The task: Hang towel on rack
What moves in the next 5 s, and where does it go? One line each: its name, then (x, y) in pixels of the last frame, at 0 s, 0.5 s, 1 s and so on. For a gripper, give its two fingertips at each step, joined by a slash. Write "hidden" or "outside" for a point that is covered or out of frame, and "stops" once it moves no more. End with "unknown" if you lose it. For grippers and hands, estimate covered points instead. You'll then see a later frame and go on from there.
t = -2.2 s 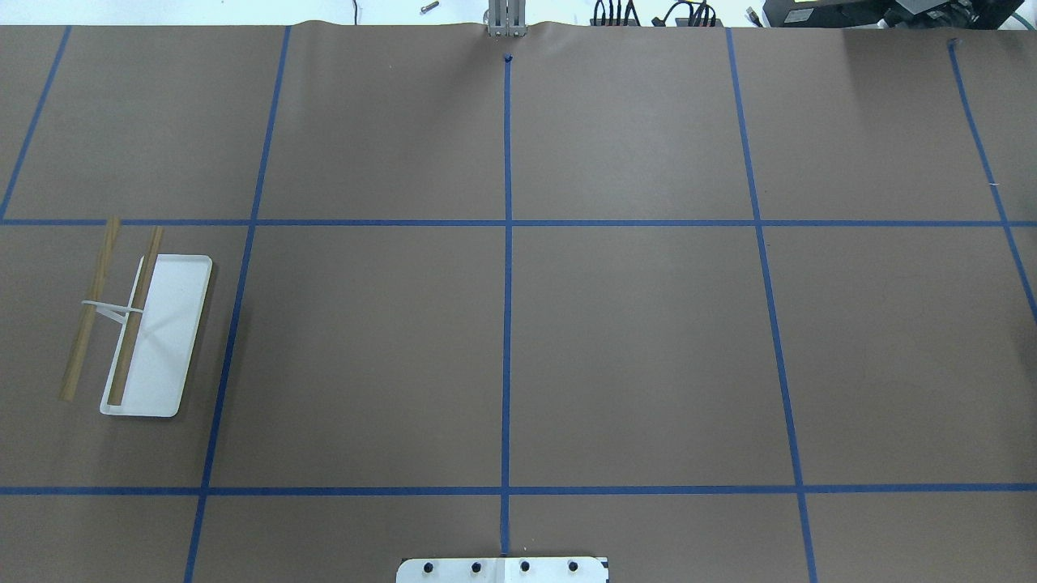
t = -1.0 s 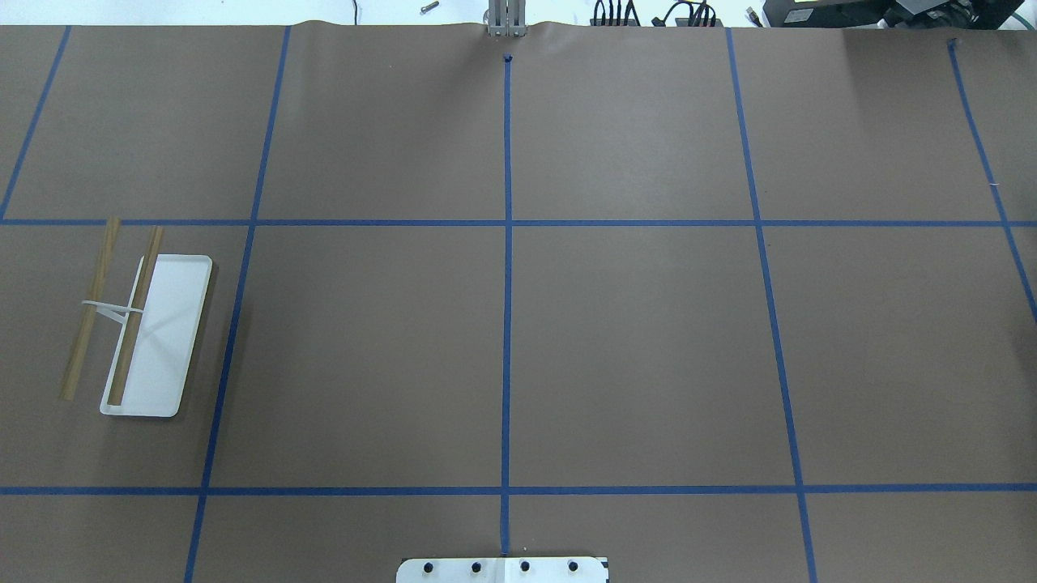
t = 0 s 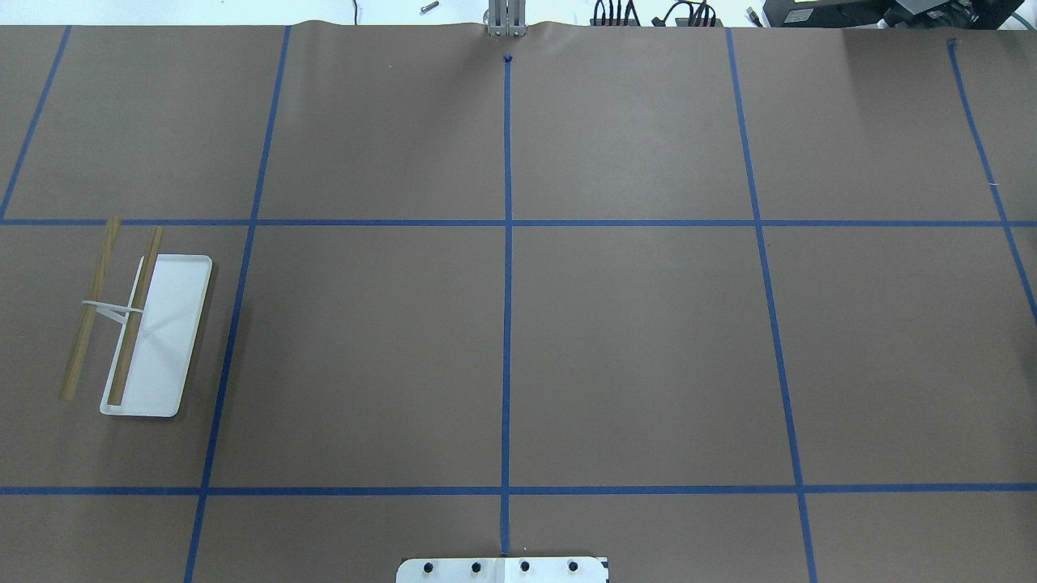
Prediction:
blue and grey towel: hidden hidden hidden hidden hidden (779, 170) (669, 189) (580, 206) (546, 213) (523, 216) (521, 214)
robot's left gripper: outside outside outside outside outside (42, 94)/(92, 96) (248, 137)/(294, 88) (400, 176)/(438, 111) (453, 174)/(479, 99) (467, 169)/(489, 90) (480, 185)/(502, 106)
robot's right gripper: outside outside outside outside (957, 89)/(958, 89) (798, 99)/(798, 99) (690, 122)/(691, 122) (586, 132)/(587, 131) (550, 134)/(551, 133) (534, 132)/(535, 132) (527, 127)/(528, 126)

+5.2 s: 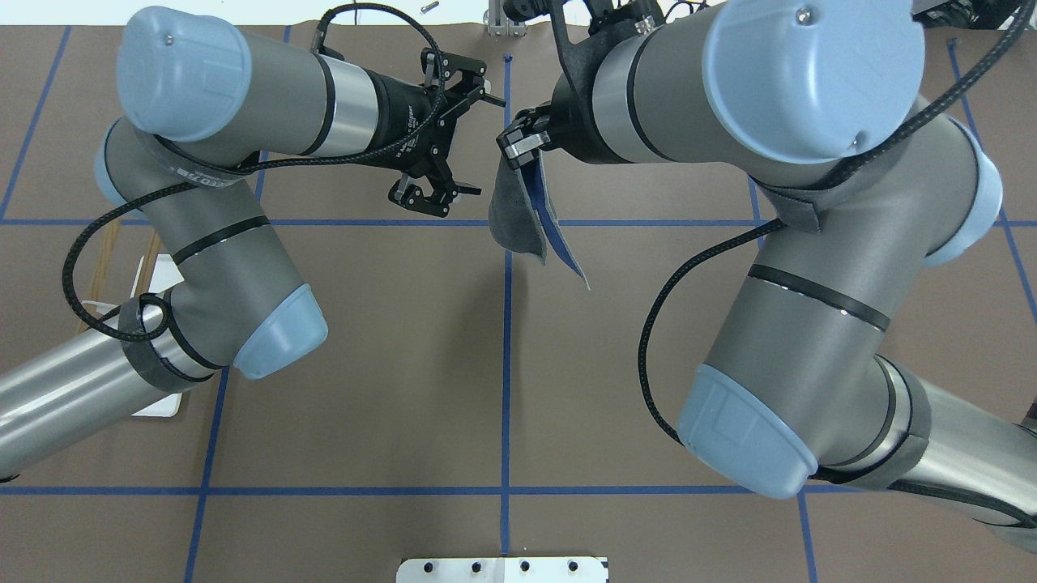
blue and grey towel: (528, 212) (525, 207) (522, 202) (510, 191) (470, 164) (388, 186) (317, 200) (169, 235) (122, 272) (139, 281) (151, 287)
robot's left gripper: (490, 199)/(514, 120) (504, 204)/(527, 130) (524, 168)/(529, 152) (510, 135)/(510, 133) (461, 116)/(461, 114) (385, 149)/(386, 148) (260, 169)/(261, 168) (153, 205)/(154, 205) (95, 257)/(97, 257) (52, 261)/(75, 263) (1, 242)/(39, 248)
robot's right gripper: (526, 123)/(527, 122) (524, 122)/(525, 121) (521, 123)/(522, 122) (514, 138)/(551, 119) (583, 115)/(655, 86) (668, 83)/(732, 55) (786, 74)/(842, 49) (930, 109)/(984, 82) (1028, 139)/outside outside outside

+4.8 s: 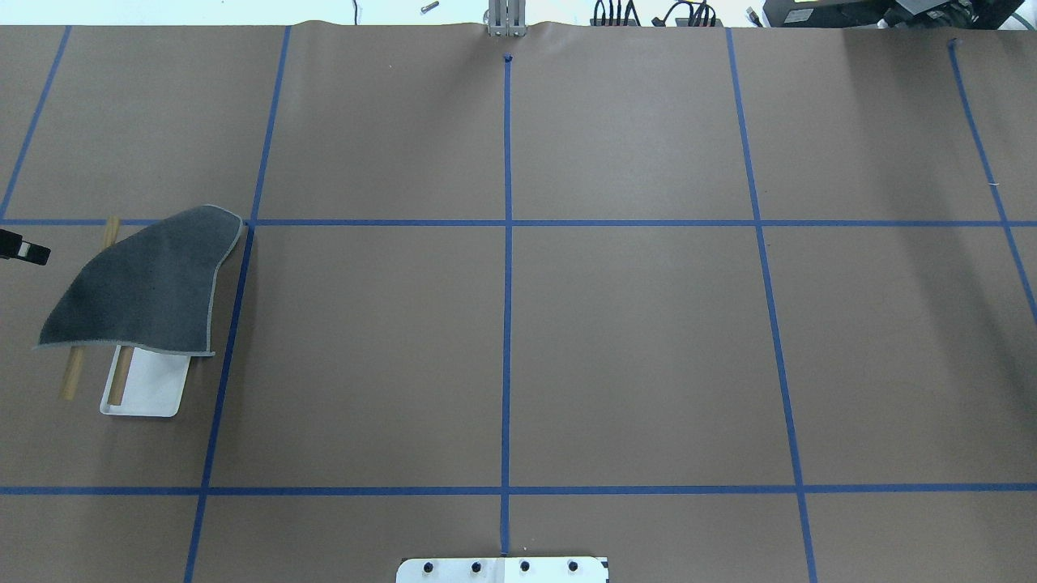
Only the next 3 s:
robot's left gripper: (28, 255)/(58, 260) outside outside outside outside stops

